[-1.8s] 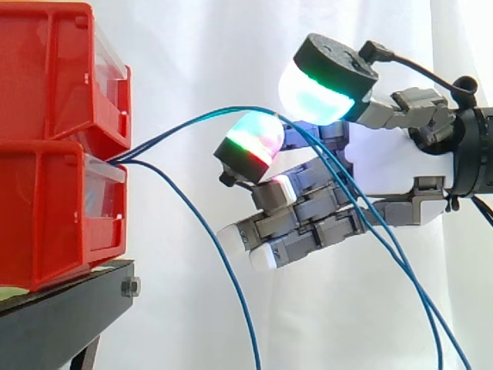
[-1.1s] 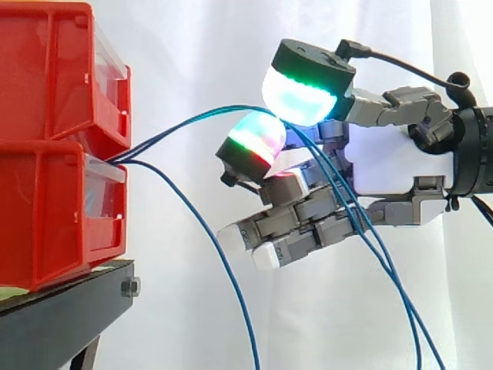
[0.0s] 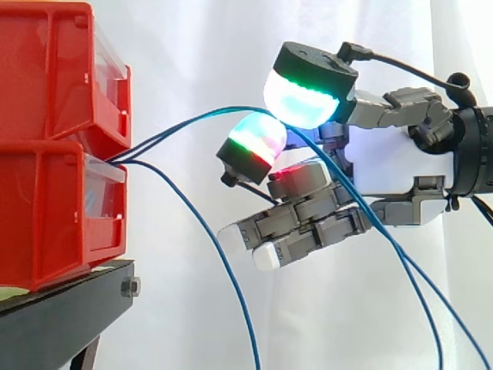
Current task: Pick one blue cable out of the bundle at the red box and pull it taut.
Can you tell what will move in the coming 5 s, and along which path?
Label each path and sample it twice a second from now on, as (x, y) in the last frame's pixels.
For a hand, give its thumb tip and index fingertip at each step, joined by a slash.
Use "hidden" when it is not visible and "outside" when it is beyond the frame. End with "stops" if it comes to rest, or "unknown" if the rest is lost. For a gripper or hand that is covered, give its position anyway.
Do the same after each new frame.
blue cable: (325, 159) (321, 154) (302, 144) (313, 148) (318, 144) (310, 142) (307, 140) (303, 138) (303, 138) stops
blue cable: (319, 153) (313, 147) (302, 145) (311, 148) (318, 152) (310, 150) (307, 147) (304, 145) (303, 144) stops
five-fingered robot hand: (292, 116)/(270, 124) (294, 117)/(270, 124) (300, 126)/(270, 124) (307, 130)/(269, 122) (297, 112)/(271, 122) (293, 113)/(271, 121) (293, 113)/(271, 119) (295, 115)/(272, 119) (295, 115)/(272, 119) (296, 116)/(274, 119) (299, 119)/(274, 118)

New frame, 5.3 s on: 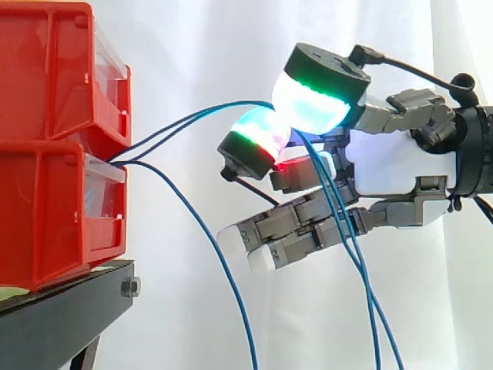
blue cable: (301, 135) (312, 133) (317, 134) (313, 134) (308, 136) (291, 159) (215, 233) (211, 236) (205, 241) (200, 244) (195, 246)
blue cable: (302, 140) (314, 139) (318, 141) (312, 136) (307, 136) (289, 159) (213, 234) (208, 238) (203, 242) (198, 245) (193, 246)
blue cable: (211, 235) (211, 235) (211, 235) (210, 236) (210, 236) (208, 236) (205, 238) (213, 235) (208, 240) (203, 242) (198, 244)
five-fingered robot hand: (300, 121)/(274, 118) (304, 116)/(275, 116) (292, 105)/(277, 116) (297, 110)/(279, 116) (304, 123)/(276, 115) (310, 132)/(273, 115) (293, 113)/(273, 117) (294, 120)/(266, 130) (303, 160)/(260, 197) (298, 192)/(245, 238) (285, 219)/(224, 261)

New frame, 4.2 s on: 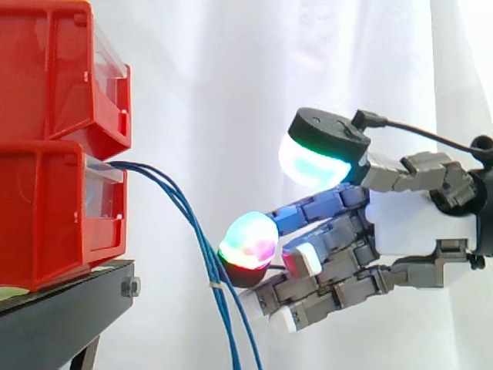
blue cable: (203, 244) (198, 245) (193, 246) (188, 247) (183, 246) (183, 248) (181, 243) (178, 244) (180, 247) (185, 246) (196, 244)
blue cable: (201, 244) (196, 246) (191, 247) (186, 248) (180, 247) (179, 250) (177, 245) (173, 246) (176, 249) (182, 248) (191, 246)
blue cable: (206, 241) (201, 243) (196, 244) (190, 246) (184, 246) (184, 247) (183, 243) (180, 243) (182, 244) (188, 244) (198, 242)
five-fingered robot hand: (306, 176)/(258, 224) (293, 203)/(237, 247) (280, 230)/(216, 270) (267, 257)/(195, 294) (266, 251)/(192, 287) (254, 280)/(186, 307) (236, 275)/(180, 289) (223, 283)/(180, 281) (222, 292)/(186, 284) (230, 284)/(192, 285) (243, 264)/(203, 285)

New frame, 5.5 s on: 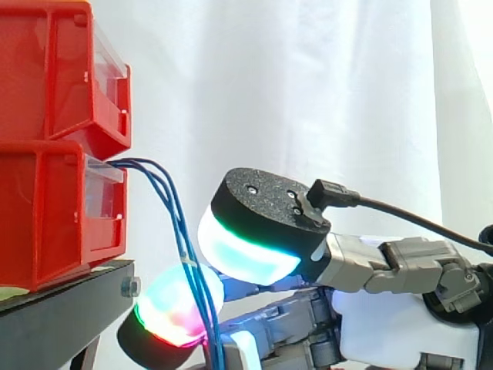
blue cable: (187, 245) (172, 250) (166, 251) (166, 249) (208, 229) (273, 197) (281, 178) (285, 156) (290, 158) (306, 157) (324, 151)
blue cable: (180, 247) (167, 251) (162, 252) (163, 252) (204, 232) (267, 201) (276, 183) (279, 161) (285, 159) (300, 156) (319, 155)
blue cable: (190, 244) (175, 247) (169, 249) (169, 248) (206, 228) (264, 195) (273, 177) (276, 154) (280, 152) (296, 151) (314, 153)
five-fingered robot hand: (234, 268)/(193, 280) (222, 295)/(177, 301) (212, 307)/(170, 308) (204, 310)/(169, 305) (229, 259)/(200, 258) (274, 178)/(248, 184) (279, 159)/(255, 164) (279, 136)/(254, 140) (284, 136)/(259, 139) (284, 133)/(258, 137) (284, 130)/(258, 136)

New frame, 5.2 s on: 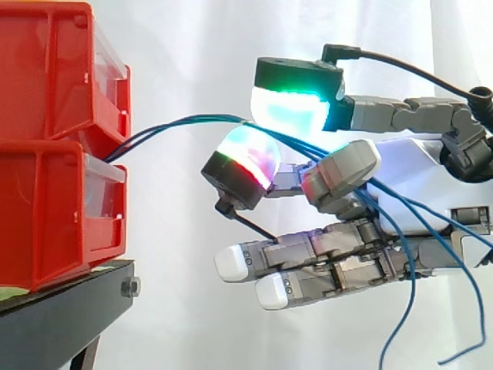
blue cable: (326, 155) (324, 157) (326, 156) (308, 207) (296, 239) (294, 241) (295, 225) (295, 215) (294, 212) stops
blue cable: (320, 159) (317, 160) (319, 160) (303, 208) (292, 238) (290, 241) (292, 226) (292, 216) (291, 212) stops
blue cable: (314, 158) (312, 157) (313, 157) (300, 206) (289, 236) (287, 238) (290, 224) (291, 214) (290, 211) stops
five-fingered robot hand: (284, 130)/(258, 136) (285, 128)/(260, 136) (288, 127)/(263, 136) (302, 195)/(278, 196) (304, 232)/(283, 230) (300, 231)/(284, 235) (307, 213)/(286, 231) (310, 208)/(289, 228) (308, 213)/(291, 228) (306, 219)/(293, 227) (308, 232)/(293, 225)

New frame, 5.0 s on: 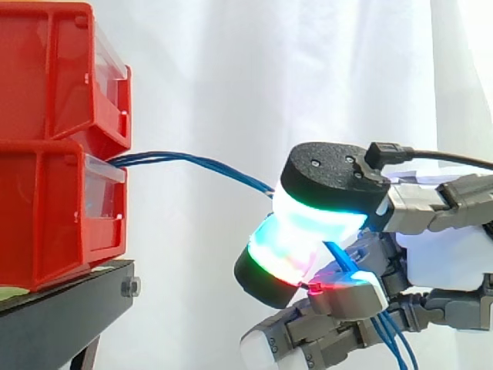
blue cable: (293, 208) (293, 207) (294, 197) (293, 189) (295, 195) (296, 194) (299, 189) (306, 192) (301, 186) (303, 188) (305, 190)
blue cable: (290, 209) (290, 207) (290, 199) (288, 189) (291, 195) (291, 193) (295, 189) (301, 193) (295, 187) (298, 189) (301, 191)
blue cable: (290, 207) (289, 204) (289, 197) (287, 187) (288, 194) (288, 192) (292, 188) (298, 193) (292, 185) (295, 188) (298, 191)
five-fingered robot hand: (308, 232)/(293, 225) (319, 210)/(292, 222) (300, 205)/(290, 214) (306, 210)/(284, 202) (297, 199)/(282, 201) (290, 179)/(280, 197) (288, 166)/(279, 192) (288, 182)/(282, 193) (292, 185)/(284, 191) (291, 183)/(285, 192) (290, 182)/(286, 193)

